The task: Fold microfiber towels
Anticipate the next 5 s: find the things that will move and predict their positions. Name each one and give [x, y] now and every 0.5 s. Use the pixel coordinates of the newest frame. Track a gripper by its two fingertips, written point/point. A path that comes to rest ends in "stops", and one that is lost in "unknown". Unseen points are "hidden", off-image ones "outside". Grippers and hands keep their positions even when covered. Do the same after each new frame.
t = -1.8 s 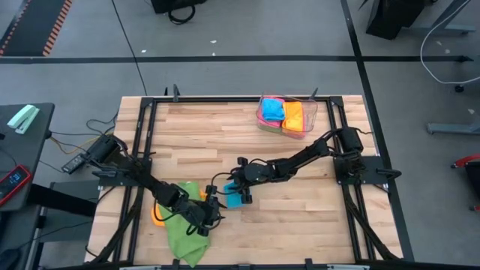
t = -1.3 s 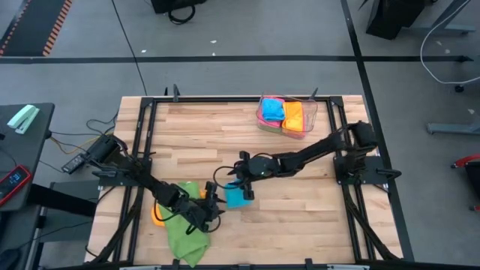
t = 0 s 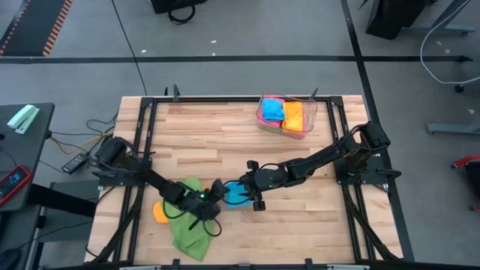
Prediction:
blue microfiber towel: [239, 194] [239, 194] [239, 191] [238, 192] [240, 194] [241, 195] [242, 195] [248, 187] [265, 165] [283, 130] [289, 114]
robot's left gripper: [230, 188]/[225, 194] [231, 189]/[226, 194] [228, 190]/[227, 191] [228, 196]/[228, 197] [230, 198]/[230, 199] [234, 199]/[234, 200] [235, 198]/[234, 201] [232, 193]/[230, 201] stops
robot's right gripper: [239, 195]/[238, 185] [239, 197]/[238, 187] [243, 205]/[242, 196] [245, 208]/[243, 195] [241, 209]/[237, 196] [240, 200]/[237, 188] [241, 197]/[239, 191] [249, 188]/[249, 185] [265, 168]/[265, 165] [286, 129]/[288, 126] [298, 109]/[298, 107]

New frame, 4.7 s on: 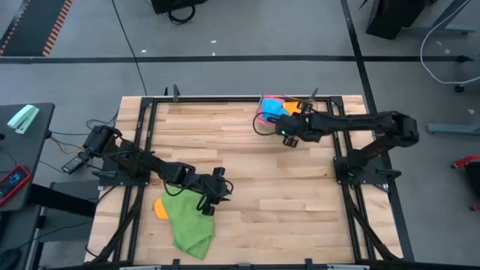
blue microfiber towel: [286, 120] [291, 109] [293, 106] [293, 111] [293, 115] [294, 119] [295, 121] stops
robot's right gripper: [291, 121]/[292, 118] [298, 105]/[298, 102] [298, 103]/[299, 100] [299, 110]/[299, 107] [292, 115]/[293, 108] [292, 122]/[294, 114] [294, 126]/[295, 118] [294, 129]/[296, 119] [292, 133]/[296, 121] [293, 128]/[297, 117] [289, 130]/[294, 120]

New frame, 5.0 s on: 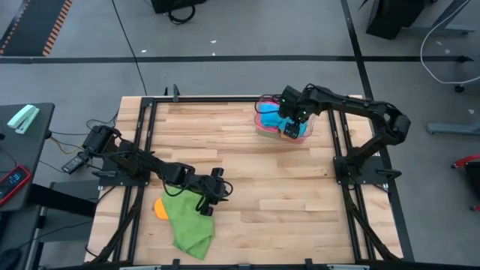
green microfiber towel: [189, 216] [189, 216] [189, 216] [192, 218] [200, 221] [210, 221] [223, 208] [227, 204] [230, 201] stops
robot's left gripper: [229, 196]/[228, 201] [217, 203]/[215, 208] [206, 189]/[204, 196] [204, 190]/[202, 194] [210, 203]/[210, 203] [239, 195]/[239, 196] [244, 181]/[244, 181] [250, 178]/[250, 181] [232, 185]/[229, 195] [221, 188]/[216, 196] [220, 182]/[218, 187]
robot's right gripper: [289, 130]/[294, 120] [269, 141]/[273, 129] [256, 172]/[257, 159] [258, 185]/[259, 170] [258, 188]/[259, 173] [259, 189]/[261, 174] [259, 185]/[264, 173] [267, 190]/[271, 178] stops

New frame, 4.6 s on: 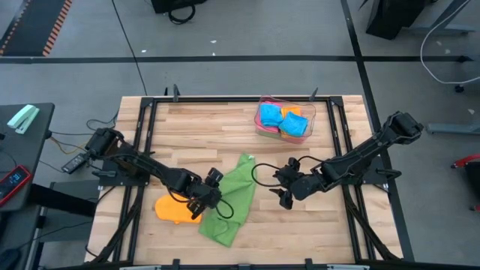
green microfiber towel: [230, 201] [230, 201] [230, 201] [232, 198] [237, 190] [241, 182] stops
robot's left gripper: [219, 188]/[214, 196] [221, 181]/[220, 184] [231, 177]/[231, 177] [217, 175]/[215, 181] [218, 191]/[214, 198] [224, 193]/[222, 200] [218, 170]/[218, 178] [218, 167]/[218, 174] [218, 165]/[218, 166] [212, 171]/[212, 171] [206, 172]/[206, 172]
robot's right gripper: [270, 190]/[273, 176] [270, 189]/[273, 176] [258, 198]/[260, 184] [246, 211]/[247, 197] [252, 196]/[253, 183] [263, 172]/[266, 159] [264, 196]/[267, 182] [265, 201]/[269, 187] [263, 203]/[266, 188] [249, 213]/[251, 199] [248, 208]/[250, 198]

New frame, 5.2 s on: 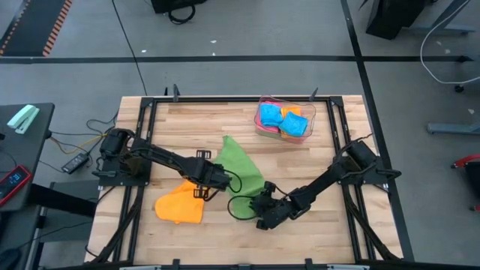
green microfiber towel: [241, 179] [242, 181] [246, 184] [247, 185] [247, 185] [248, 188] [254, 195] stops
robot's left gripper: [206, 172]/[205, 173] [206, 178]/[206, 180] [210, 182]/[210, 185] [215, 190]/[213, 202] [219, 193]/[218, 204] [217, 194]/[217, 195] [221, 195]/[221, 196] stops
robot's right gripper: [250, 206]/[252, 198] [258, 202]/[258, 200] [268, 200]/[268, 198] [271, 200]/[271, 198] [271, 200]/[271, 198] [273, 209]/[273, 206] [279, 221]/[280, 210] [281, 225]/[282, 214] [284, 223]/[284, 212] [278, 216]/[279, 205] [270, 216]/[270, 207]

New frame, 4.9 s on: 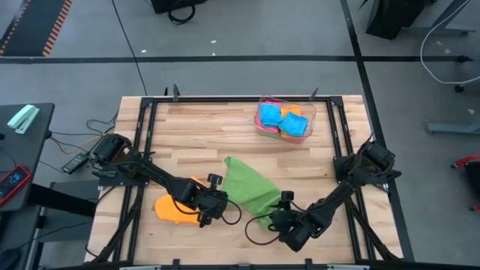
green microfiber towel: [253, 193] [253, 193] [251, 216] [248, 239] [247, 242] [247, 219] [248, 201] stops
robot's left gripper: [221, 199]/[221, 199] [221, 197]/[221, 197] [219, 200]/[219, 201] [209, 230]/[208, 231] [214, 219]/[213, 221] [223, 183]/[223, 184] [221, 162]/[222, 163] [216, 164]/[214, 174] [209, 193]/[202, 201] [210, 196]/[202, 202] [212, 196]/[206, 200]
robot's right gripper: [270, 216]/[271, 206] [272, 210]/[272, 210] [277, 215]/[277, 214] [286, 247]/[285, 246] [280, 218]/[280, 218] [282, 188]/[282, 187] [291, 169]/[291, 164] [299, 169]/[301, 158] [296, 186]/[300, 174] [295, 192]/[300, 180] [294, 191]/[299, 179]

